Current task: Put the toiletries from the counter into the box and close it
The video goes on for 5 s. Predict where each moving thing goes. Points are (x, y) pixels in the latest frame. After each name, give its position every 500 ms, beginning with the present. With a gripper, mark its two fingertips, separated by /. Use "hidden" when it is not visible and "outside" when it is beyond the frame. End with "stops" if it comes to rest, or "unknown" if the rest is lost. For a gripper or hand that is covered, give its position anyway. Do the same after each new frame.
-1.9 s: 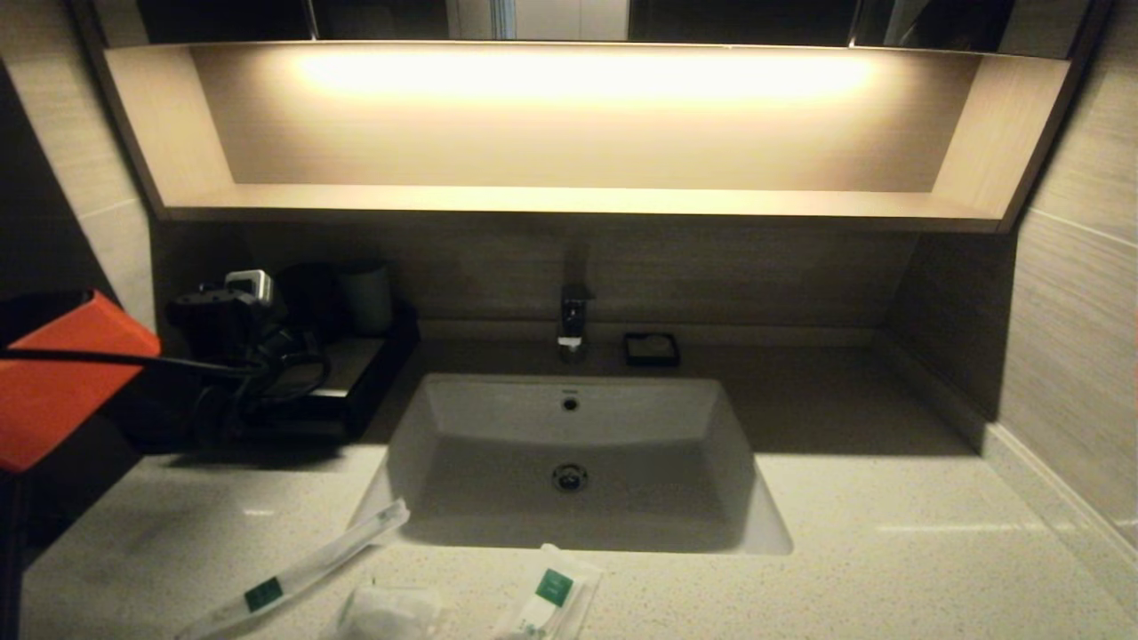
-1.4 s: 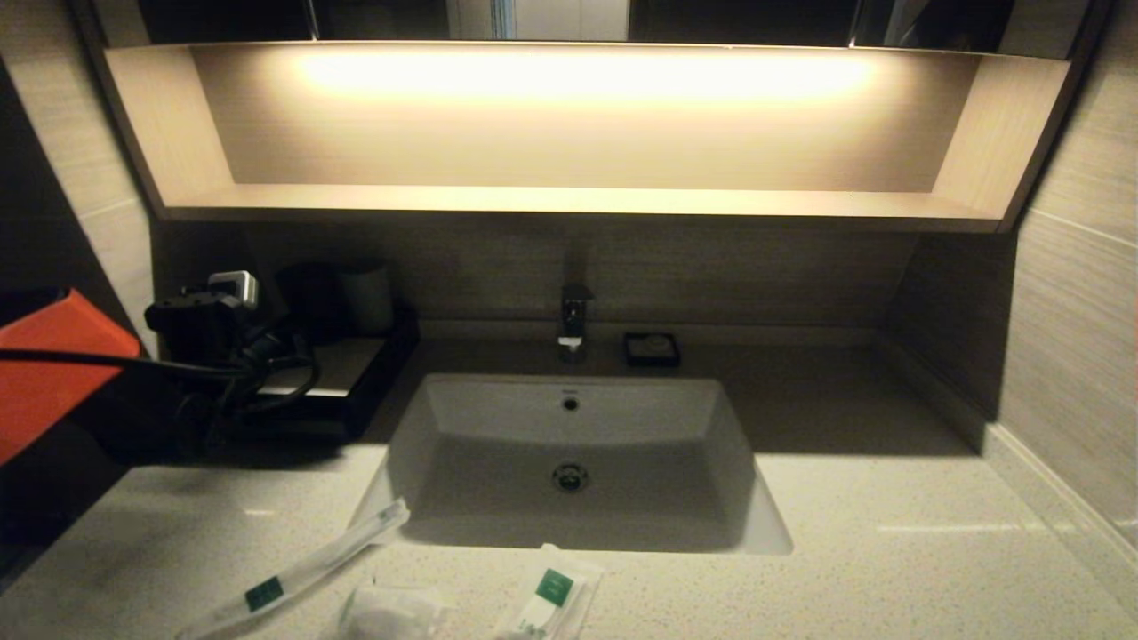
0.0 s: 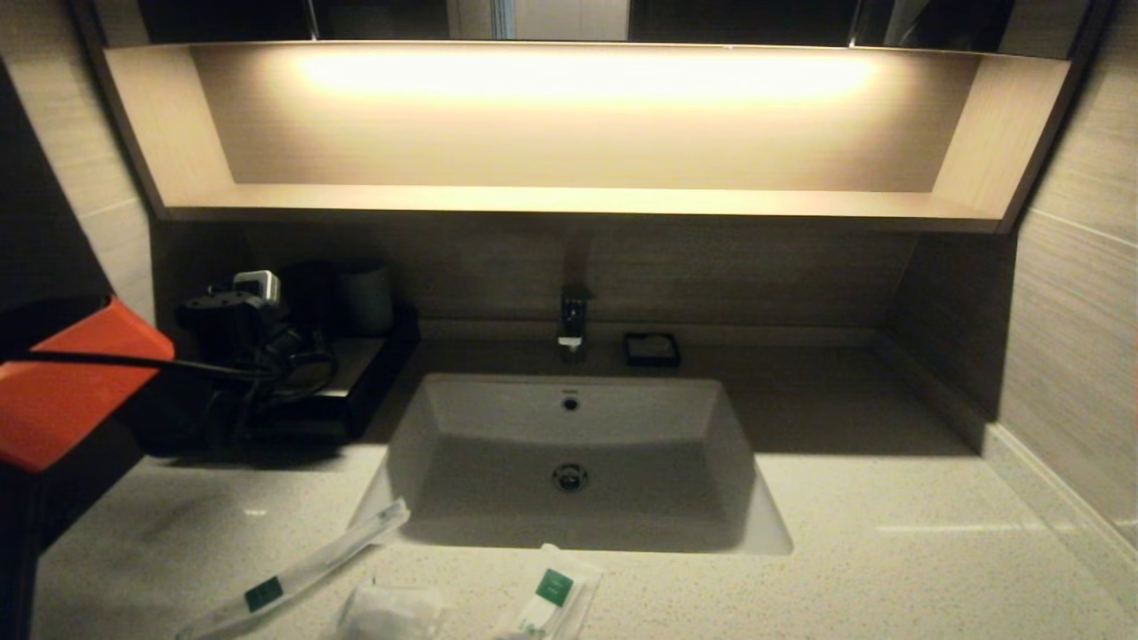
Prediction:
robot's left gripper: (306, 326)/(308, 326) (310, 324)/(312, 324) (311, 319)/(313, 318) (314, 320)/(316, 320) (315, 318)/(317, 318) (316, 318)/(318, 318) (308, 312)/(310, 312) (284, 315)/(286, 314) (250, 339)/(253, 338) (214, 378)/(217, 377) (133, 402)/(136, 402)

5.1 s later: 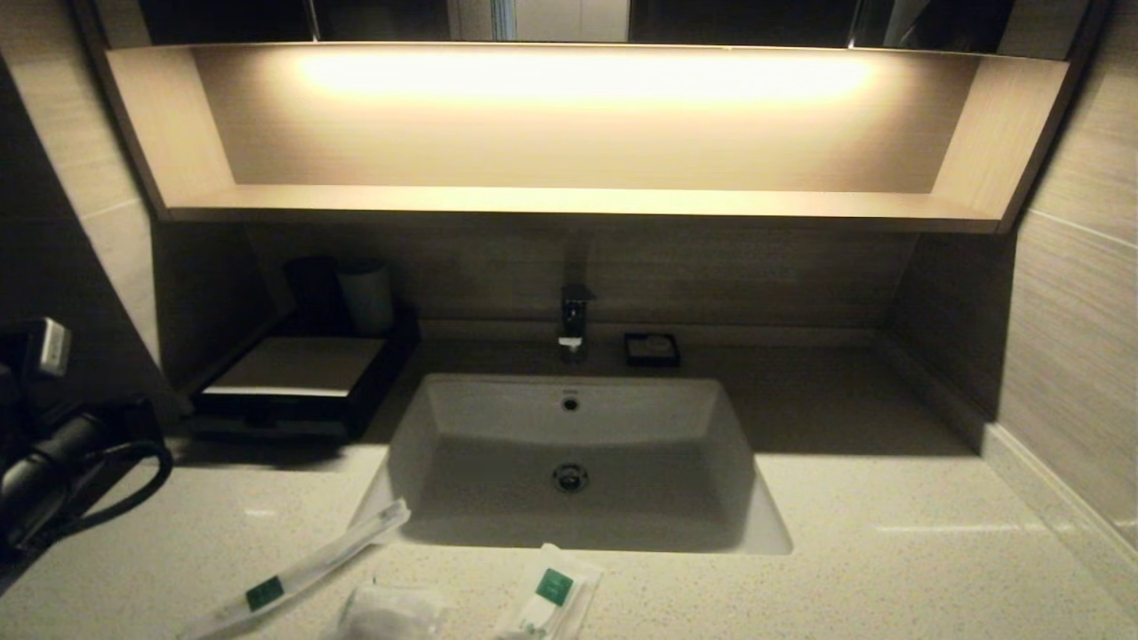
robot's left gripper: (119, 403)/(122, 403) (139, 421)/(142, 421) (170, 417)/(173, 416) (220, 400)/(222, 400) (238, 409)/(241, 409) (246, 416)/(248, 415) (251, 418)/(253, 417) (258, 415)/(260, 415) stops

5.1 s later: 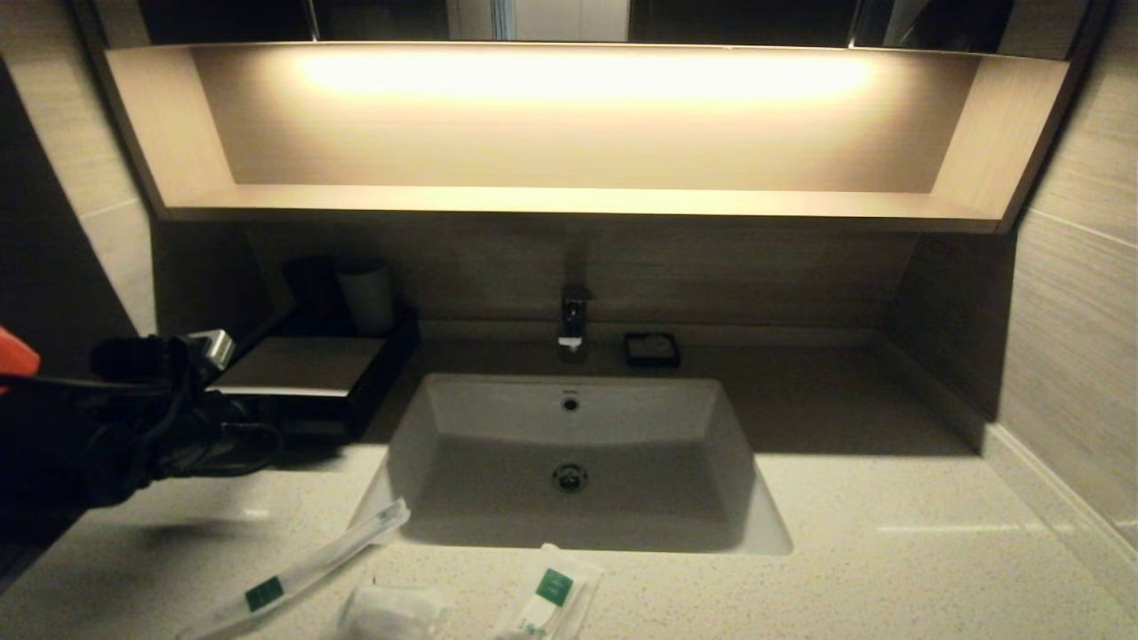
black amenity box drawer: (283, 398) (283, 398) (283, 398) (283, 398) (283, 398) (283, 398) (281, 401) (275, 409) (271, 414) (267, 419) (263, 425)
robot's left gripper: (264, 416)/(266, 416) (266, 415)/(268, 415) (267, 417)/(269, 416) (269, 418)/(271, 418) (269, 418)/(271, 418) (268, 420)/(270, 420) (266, 427)/(268, 427) (265, 436)/(267, 436) (263, 441)/(265, 441) (261, 446)/(263, 446) (258, 454)/(260, 454)

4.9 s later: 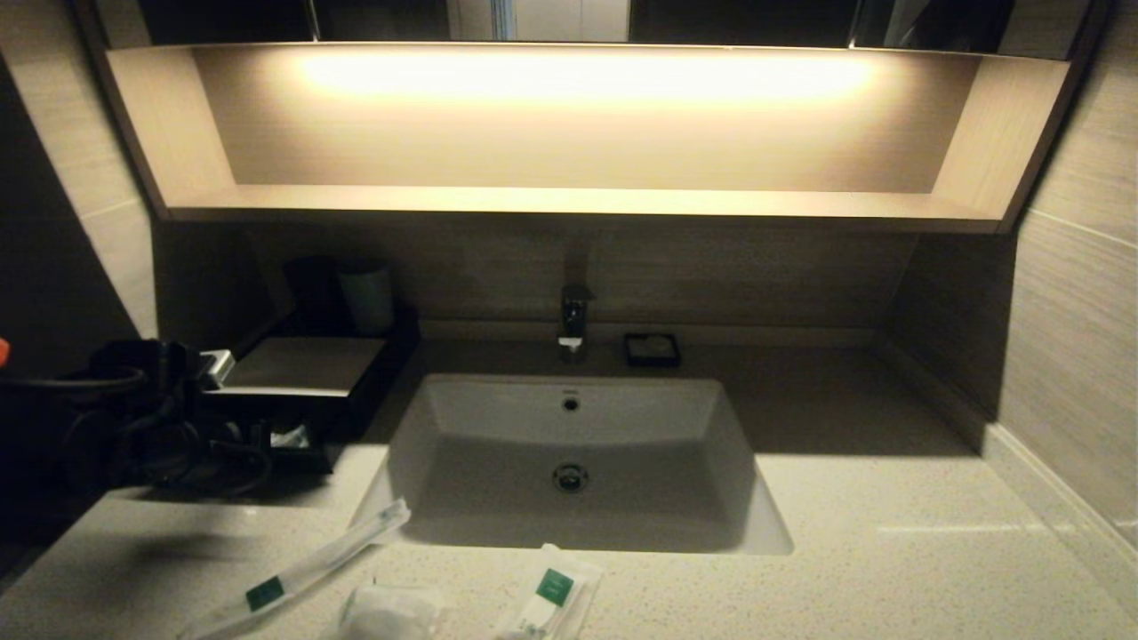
black amenity box drawer: (263, 423) (258, 430) (252, 437) (246, 445) (239, 452) stops
robot's left gripper: (258, 453)/(261, 452) (254, 462)/(257, 462) (251, 471)/(253, 471) (247, 484)/(249, 484) (241, 498)/(243, 498) (238, 495)/(240, 495) (230, 496)/(233, 496) (226, 482)/(228, 482) (194, 425)/(197, 425) (153, 370)/(156, 369) (220, 393)/(223, 393)

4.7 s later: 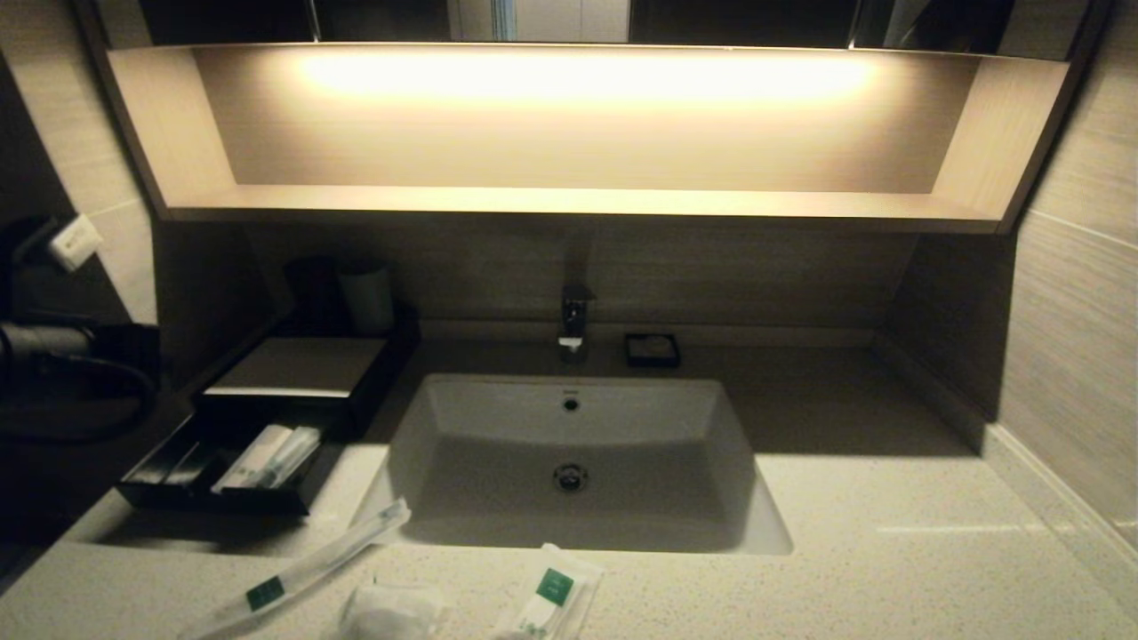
robot's left gripper: (160, 368)/(163, 367) (252, 413)/(255, 413) (305, 486)/(308, 487) (333, 528)/(336, 529) (306, 550)/(309, 551) (267, 517)/(270, 519) (302, 507)/(304, 509) (317, 520)/(318, 521) (329, 527)/(330, 529) (317, 538)/(319, 539) (326, 538)/(327, 540)

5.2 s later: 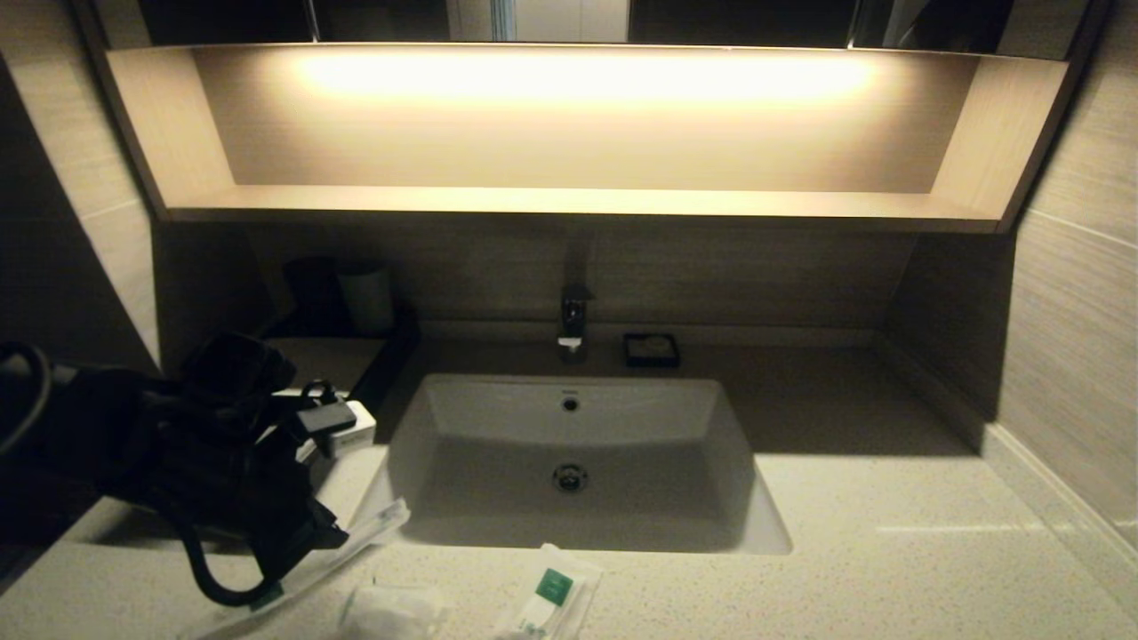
long toothbrush packet with green label: (297, 574) (297, 574) (297, 574) (297, 574) (297, 574) (297, 574) (297, 574) (296, 576) (290, 576) (271, 557) (254, 539)
robot's left gripper: (324, 527)/(335, 545) (325, 506)/(354, 557) (337, 500)/(370, 563) (343, 500)/(379, 565) (342, 505)/(379, 571) (341, 510)/(378, 575) (343, 511)/(381, 574) (353, 529)/(369, 554) (357, 540)/(359, 542) (347, 513)/(349, 515) (291, 461)/(294, 462)

